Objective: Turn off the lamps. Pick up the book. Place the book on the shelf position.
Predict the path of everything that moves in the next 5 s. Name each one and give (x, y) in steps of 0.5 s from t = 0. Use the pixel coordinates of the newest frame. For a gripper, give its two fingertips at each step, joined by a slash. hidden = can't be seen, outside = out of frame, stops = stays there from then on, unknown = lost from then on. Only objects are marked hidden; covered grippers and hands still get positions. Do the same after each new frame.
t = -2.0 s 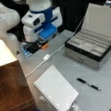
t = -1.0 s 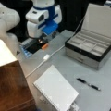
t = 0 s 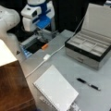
gripper: (37, 34)/(47, 27) (36, 33)/(45, 26) (37, 32)/(45, 25) (37, 34)/(44, 28) (39, 33)/(41, 31) (40, 35)/(40, 35) (40, 39)/(40, 39) (43, 41)/(43, 41) (45, 46)/(45, 46) (47, 48)/(47, 48) (48, 50)/(48, 50)

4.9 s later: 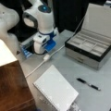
gripper: (48, 50)/(48, 50) (48, 52)/(48, 52) (49, 54)/(49, 54) (50, 55)/(50, 55) (49, 55)/(49, 54) (47, 51)/(47, 51) (46, 48)/(46, 48) (45, 45)/(45, 45) (42, 44)/(45, 42) (39, 45)/(48, 38) (40, 43)/(50, 37)

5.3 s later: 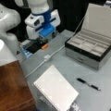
gripper: (42, 42)/(53, 35) (51, 43)/(61, 35) (59, 44)/(69, 35) (62, 54)/(70, 45) (61, 61)/(68, 51) (60, 64)/(66, 56) (63, 64)/(68, 61) (61, 67)/(65, 67) (56, 67)/(59, 69) (54, 70)/(55, 73) (53, 70)/(53, 74)

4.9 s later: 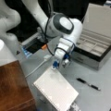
white spiral notebook: (57, 89) (57, 89) (57, 89) (58, 88) (59, 84) (60, 81) (59, 72) (59, 62) (54, 56) (49, 50) (43, 45)
gripper: (53, 70)/(53, 74) (52, 69)/(52, 73) (53, 70)/(52, 73) (54, 71)/(54, 72) (55, 71)/(55, 71) (58, 62)/(58, 62) (60, 53)/(59, 54) (61, 42)/(61, 43) (61, 35)/(60, 36) (56, 28)/(55, 28) (51, 24)/(50, 25)

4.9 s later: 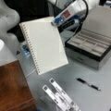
white spiral notebook: (45, 45) (32, 47) (20, 50) (8, 55) (1, 60) (1, 66) (1, 70) stops
gripper: (52, 24)/(51, 24) (44, 26)/(43, 27) (29, 29)/(28, 30) (14, 35)/(14, 36) (7, 39)/(6, 40) (4, 44)/(4, 44) (4, 45)/(4, 47) (10, 42)/(8, 46) (23, 31)/(23, 35) (34, 28)/(37, 28) (46, 31)/(53, 25)

